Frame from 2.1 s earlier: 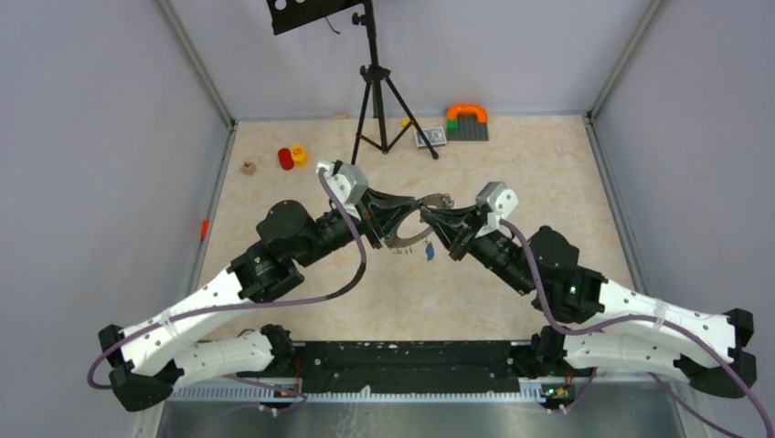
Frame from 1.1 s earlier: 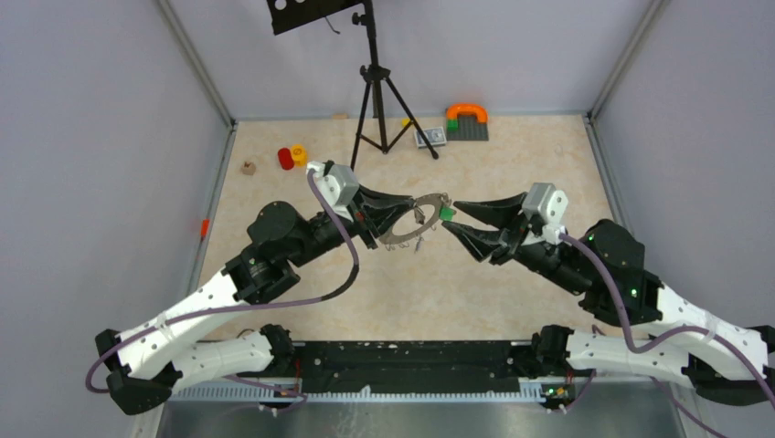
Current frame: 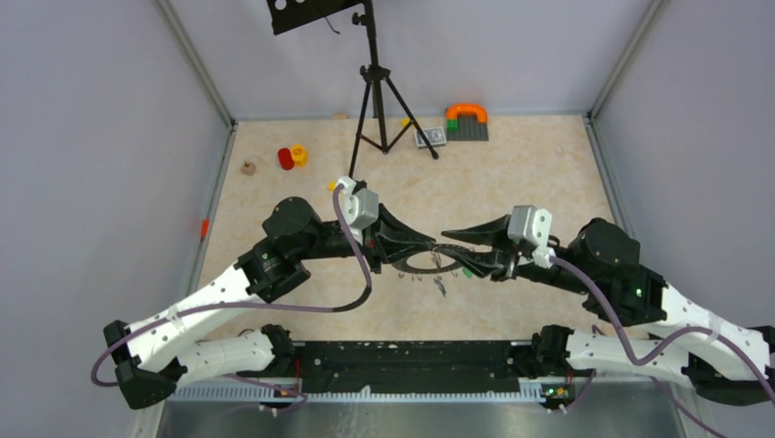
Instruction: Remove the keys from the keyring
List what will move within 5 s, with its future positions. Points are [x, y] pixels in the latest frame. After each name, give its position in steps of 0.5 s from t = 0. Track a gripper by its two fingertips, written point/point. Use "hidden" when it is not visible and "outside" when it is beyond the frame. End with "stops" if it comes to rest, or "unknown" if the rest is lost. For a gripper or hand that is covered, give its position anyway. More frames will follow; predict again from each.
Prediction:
large metal keyring with keys: [429, 260] [427, 260] [428, 263] [426, 274] [425, 277] [424, 272] [419, 267] [419, 266] [418, 266] [417, 271] [425, 274]
robot's left gripper: [437, 244]/[437, 244] [437, 243]/[437, 243] [437, 239]/[437, 247] [435, 242]/[435, 254] [433, 256]/[433, 256] [428, 248]/[428, 248] [428, 242]/[428, 242] [428, 242]/[428, 242] [428, 241]/[428, 241] [425, 241]/[425, 241] [418, 238]/[418, 238]
robot's right gripper: [436, 246]/[439, 236] [433, 249]/[435, 242] [434, 247]/[434, 247] [432, 254]/[432, 254] [430, 255]/[430, 255] [435, 254]/[439, 239] [432, 258]/[437, 242] [419, 263]/[424, 247] [417, 256]/[417, 256] [422, 256]/[422, 256] [432, 254]/[432, 254]

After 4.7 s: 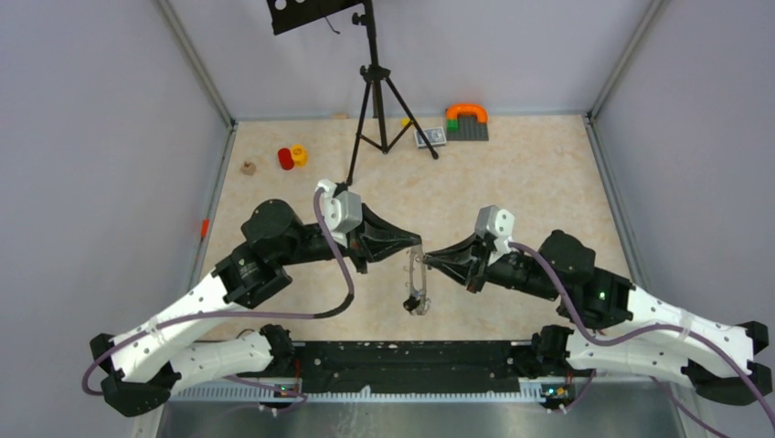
large metal keyring with keys: [417, 276] [432, 272] [443, 274] [435, 272] stops
robot's left gripper: [422, 239]/[422, 239] [418, 241]/[418, 241] [429, 233]/[431, 263] [442, 238]/[443, 262] [445, 249]/[445, 256] [445, 254]/[445, 254] stops
robot's right gripper: [424, 257]/[424, 257] [440, 250]/[440, 250] [447, 246]/[447, 246] [444, 247]/[444, 247] [444, 248]/[444, 248] [450, 251]/[450, 251] [453, 257]/[453, 257] [447, 259]/[447, 259] stops

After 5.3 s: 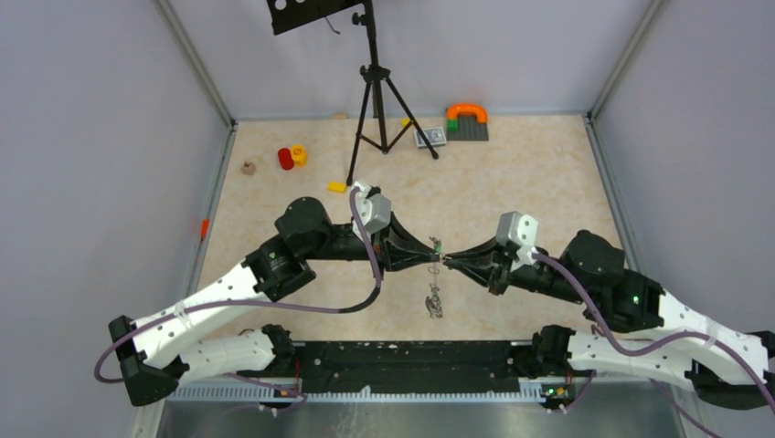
large metal keyring with keys: [435, 277] [431, 277] [431, 277] [432, 277] [431, 277] [438, 277] [448, 288] [458, 319] [454, 324] [447, 302] [440, 286]
robot's left gripper: [440, 256]/[440, 256] [440, 257]/[440, 257] [440, 257]/[440, 257] [440, 257]/[440, 257] [440, 257]/[440, 257] [442, 249]/[442, 263] [439, 249]/[438, 275] [426, 248]/[424, 281] [433, 252]/[431, 283] [431, 250]/[430, 274] [426, 238]/[427, 259]
robot's right gripper: [443, 259]/[443, 259] [444, 258]/[444, 258] [446, 257]/[446, 257] [442, 255]/[442, 255] [444, 258]/[444, 258] [452, 253]/[452, 253] [460, 266]/[460, 266] [471, 294]/[471, 294] [457, 298]/[457, 298] [454, 282]/[454, 282] [445, 259]/[445, 259]

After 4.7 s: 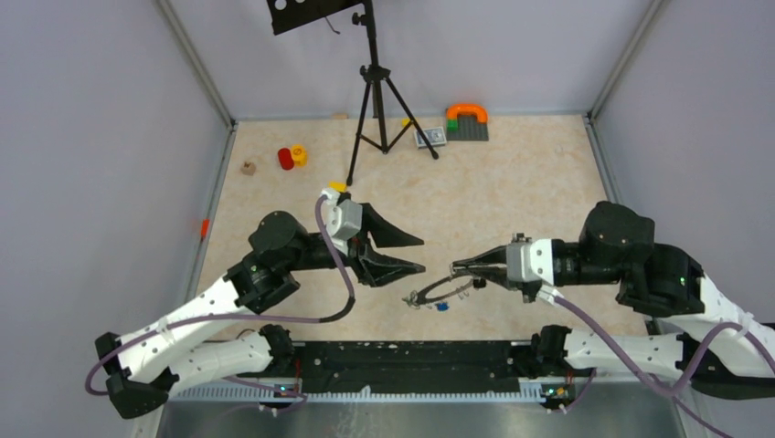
large metal keyring with keys: [443, 289] [439, 284] [433, 282] [431, 282] [437, 281] [427, 272] [426, 272] [429, 273] [418, 265] [418, 265] [423, 271]
robot's left gripper: [425, 244]/[426, 267] [431, 242]/[432, 262] [436, 247]/[436, 268] [439, 253]/[438, 264] [439, 258]/[439, 258] [434, 247]/[434, 247] [431, 246]/[431, 246] stops
robot's right gripper: [451, 266]/[451, 266] [444, 256]/[444, 256] [440, 254]/[440, 254] [440, 254]/[440, 254] [443, 253]/[443, 253] [446, 259]/[446, 259] [437, 265]/[437, 265] [431, 265]/[431, 262] [442, 263]/[445, 248] [430, 252]/[435, 238] [426, 251]/[431, 238]

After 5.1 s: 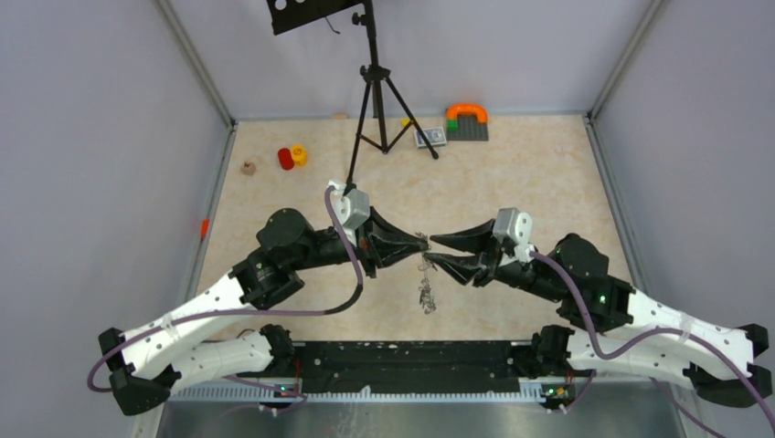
robot's left gripper: [429, 244]/[429, 244] [428, 244]/[428, 244] [427, 239]/[428, 249] [420, 236]/[423, 257] [428, 239]/[431, 257] [434, 257]/[434, 268] [437, 264]/[437, 267] [437, 266]/[437, 269] [439, 268]/[439, 268] [436, 263]/[436, 263] [433, 263]/[433, 263]
robot's right gripper: [425, 252]/[429, 240] [425, 248]/[425, 248] [423, 247]/[423, 247] [429, 245]/[429, 245] [433, 256]/[433, 256] [433, 261]/[433, 261] [433, 261]/[433, 261] [433, 261]/[433, 261] [434, 261]/[434, 261] [447, 258]/[449, 245] [438, 281]/[440, 267]

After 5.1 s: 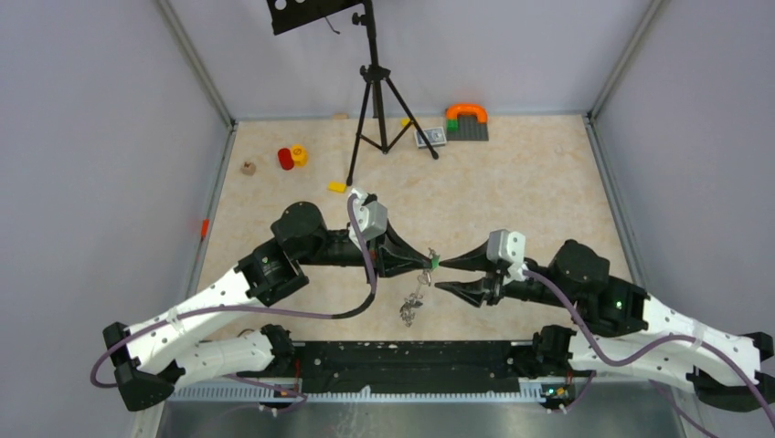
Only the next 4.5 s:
robot's left gripper: [433, 263]/[433, 263] [433, 265]/[433, 265] [433, 267]/[433, 267] [431, 267]/[431, 267] [427, 257]/[427, 279] stops
robot's right gripper: [434, 282]/[437, 266] [426, 280]/[429, 264] [424, 275]/[427, 262] [422, 272]/[422, 272] [431, 264]/[431, 264] [433, 266]/[433, 266] stops

